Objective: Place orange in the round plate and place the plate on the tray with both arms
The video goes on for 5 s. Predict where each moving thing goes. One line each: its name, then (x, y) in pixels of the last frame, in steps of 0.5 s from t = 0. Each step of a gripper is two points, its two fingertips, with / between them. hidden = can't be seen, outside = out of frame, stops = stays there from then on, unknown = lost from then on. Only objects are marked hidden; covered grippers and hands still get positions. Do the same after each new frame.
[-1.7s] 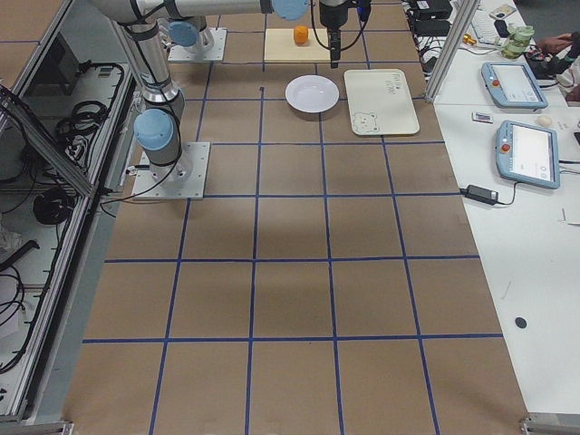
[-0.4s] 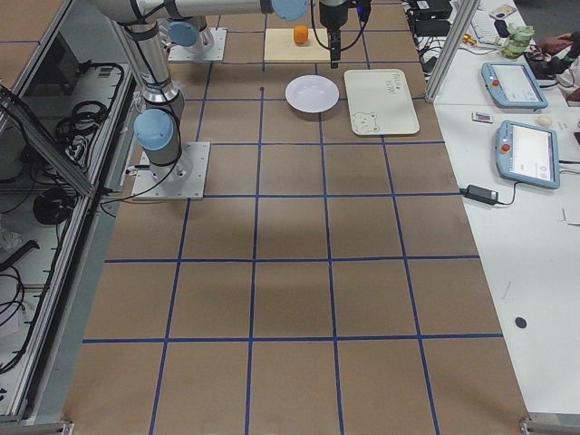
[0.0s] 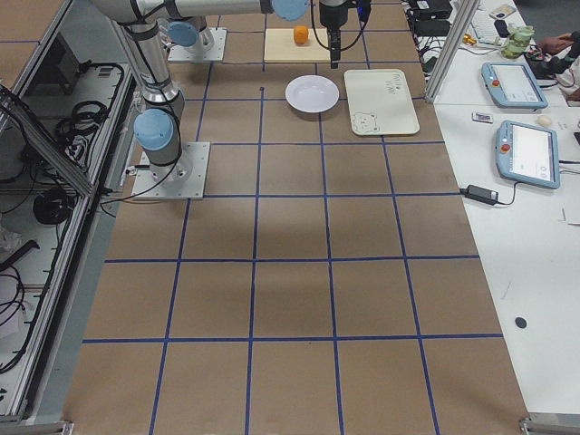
orange: (301, 34) (301, 34) (301, 34) (303, 35) (305, 35) (306, 36) (306, 55) (306, 74) (306, 84) (305, 92) (304, 94)
robot's left gripper: outside outside (305, 5)/(306, 17) (299, 23)/(301, 34) (300, 28)/(301, 38) (308, 30)/(309, 38) (315, 41)/(316, 49) (305, 67)/(307, 74) (303, 82)/(305, 89) (310, 74)/(311, 83) (316, 33)/(318, 44)

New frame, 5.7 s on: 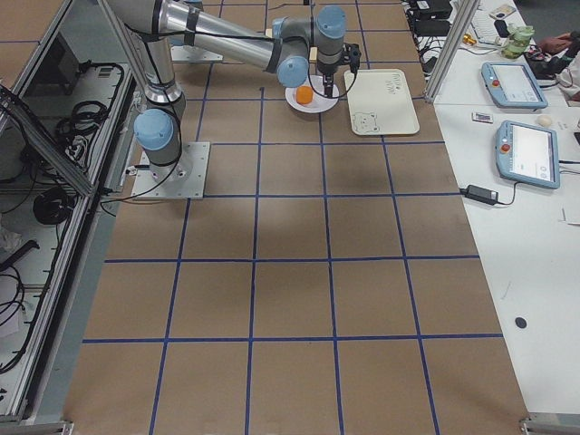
robot's left gripper: outside/(311, 5) outside stops
robot's right gripper: (328, 73)/(328, 95) (321, 88)/(321, 110) (318, 92)/(317, 114) (313, 95)/(313, 116) (311, 96)/(310, 117) (312, 97)/(312, 115) (317, 98)/(317, 117) (316, 100)/(315, 118) (314, 101)/(313, 116) (313, 103)/(312, 114) (312, 107)/(312, 112)

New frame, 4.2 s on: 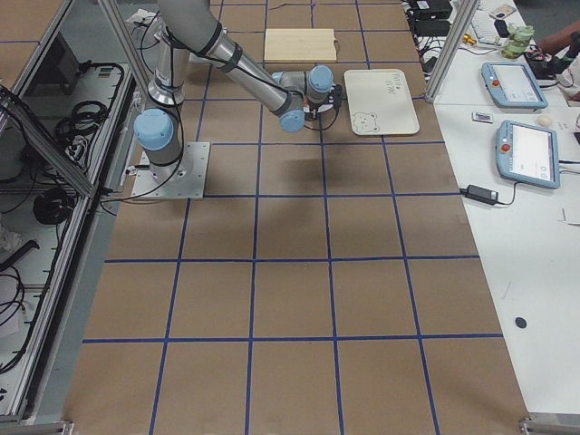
orange: hidden hidden hidden hidden hidden (330, 87) hidden hidden (388, 96) stops
round white plate: (312, 93) (312, 93) (314, 92) (321, 89) (328, 86) (339, 84) (356, 88) (373, 91) (377, 93) stops
robot's right gripper: (313, 101)/(312, 115) (312, 105)/(312, 113) (312, 108)/(312, 111) (316, 107)/(316, 108) (334, 97)/(334, 99) (363, 96)/(363, 98) (377, 103)/(376, 105) (380, 102)/(378, 111) (388, 103)/(387, 124) (372, 87)/(373, 106) (333, 52)/(337, 68)

